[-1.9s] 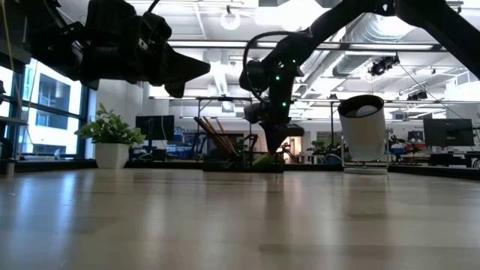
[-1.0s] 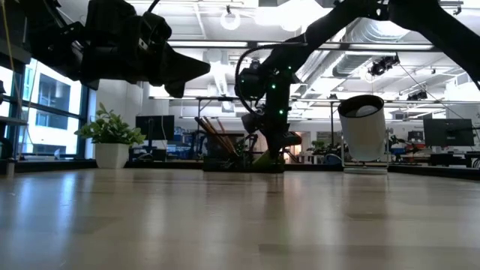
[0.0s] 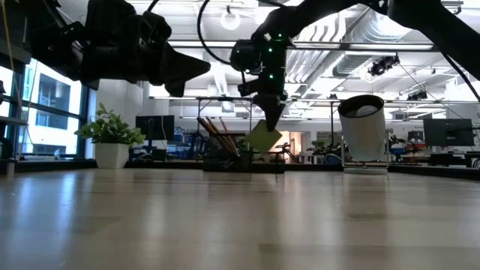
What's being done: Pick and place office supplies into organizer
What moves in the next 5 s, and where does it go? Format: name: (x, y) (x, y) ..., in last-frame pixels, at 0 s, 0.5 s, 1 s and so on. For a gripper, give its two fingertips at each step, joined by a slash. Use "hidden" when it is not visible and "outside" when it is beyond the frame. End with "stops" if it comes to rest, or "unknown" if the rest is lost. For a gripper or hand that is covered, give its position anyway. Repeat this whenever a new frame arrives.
green sticky note pad: (263, 137) (270, 151) (268, 155) (266, 157) (264, 160) (264, 167) stops
robot's left gripper: (210, 68)/(210, 68) (210, 66)/(210, 66) (210, 65)/(210, 65) (210, 65)/(210, 65) (210, 65)/(210, 65) (210, 65)/(210, 65) (210, 66)/(210, 66) (210, 80)/(210, 80) (202, 76)/(202, 76) stops
robot's right gripper: (270, 131)/(270, 131) (279, 146)/(279, 146) (278, 150)/(278, 150) (279, 160)/(279, 159) (265, 156)/(266, 155) (262, 155)/(263, 153) (260, 155)/(260, 154) (256, 144)/(256, 144) (228, 153)/(228, 153) (239, 162)/(239, 162) (232, 164)/(232, 164)

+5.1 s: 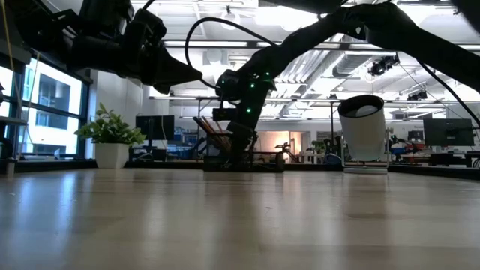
robot's left gripper: (202, 77)/(202, 77) (202, 77)/(202, 77) (202, 77)/(202, 77) (194, 68)/(194, 68) (159, 62)/(159, 62) (149, 50)/(149, 50) (143, 75)/(143, 75) (132, 66)/(132, 66) (123, 59)/(123, 59) stops
robot's right gripper: (232, 164)/(232, 164) (232, 160)/(232, 160) (236, 157)/(236, 157) (248, 123)/(249, 123) (299, 103)/(299, 103) (345, 108)/(345, 108) (356, 104)/(356, 104) (362, 91)/(362, 91) (368, 77)/(368, 77) stops

